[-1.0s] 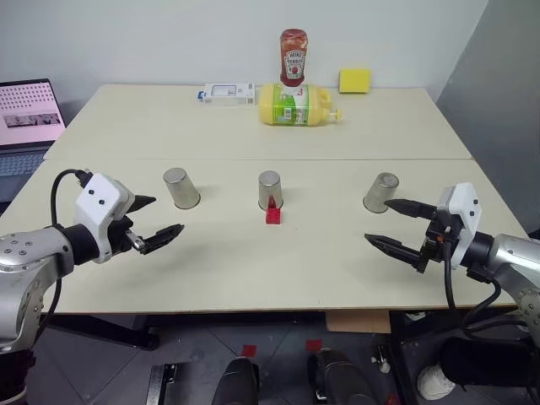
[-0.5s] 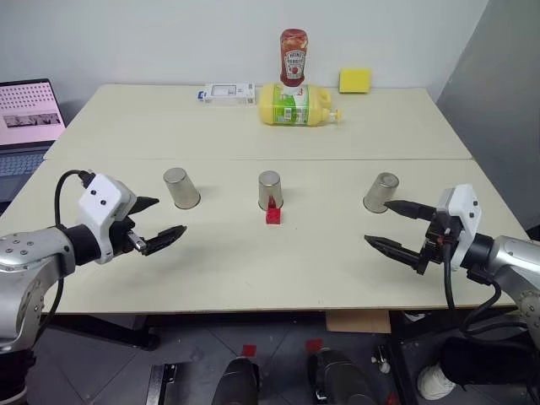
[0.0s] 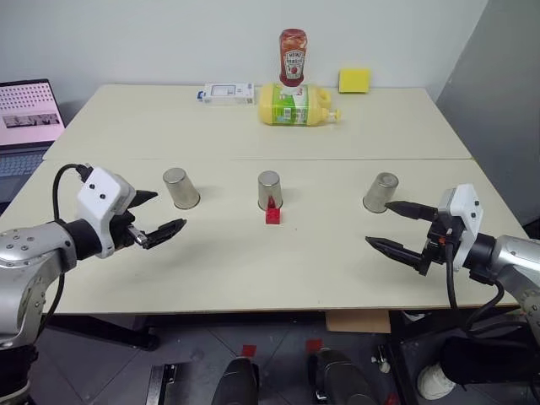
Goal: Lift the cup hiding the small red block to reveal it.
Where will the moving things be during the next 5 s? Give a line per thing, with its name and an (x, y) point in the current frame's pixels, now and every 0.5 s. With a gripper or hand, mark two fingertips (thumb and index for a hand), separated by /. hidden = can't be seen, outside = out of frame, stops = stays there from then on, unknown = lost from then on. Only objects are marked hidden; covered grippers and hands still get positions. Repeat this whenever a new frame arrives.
small red block: (273, 216) (273, 216) (273, 216) hidden hidden hidden hidden hidden hidden (192, 195) (195, 194)
steel cup: (270, 191) (270, 191) (270, 191) (278, 212) (207, 186) (184, 188) (186, 186) (186, 186) (182, 183) (157, 173) (127, 188)
steel cup: (181, 188) (181, 188) (181, 188) (181, 188) (256, 185) (271, 185) stops
left gripper: (158, 194)/(186, 221) (159, 190)/(186, 217) (159, 191)/(187, 218) (161, 189)/(189, 216) (163, 191)/(190, 218) (162, 189)/(189, 212) (159, 185)/(187, 201) (171, 175)/(201, 190) (175, 170)/(202, 180) (149, 161)/(174, 167) (116, 175)/(143, 179)
right gripper: (385, 204)/(365, 238) (385, 203)/(364, 237) (382, 199)/(362, 232) (381, 203)/(362, 236) (381, 203)/(362, 236) (361, 202)/(344, 237) (327, 202)/(313, 240) (317, 202)/(305, 244) (315, 203)/(303, 245) (316, 196)/(302, 236) (316, 190)/(303, 230)
hand on the left: outside outside (286, 193)/(253, 186) (290, 221)/(264, 221) (218, 199)/(199, 180) outside outside outside outside outside outside
hand on the right: outside outside outside (421, 78)/(424, 105) (283, 167)/(295, 183) outside outside outside outside outside outside

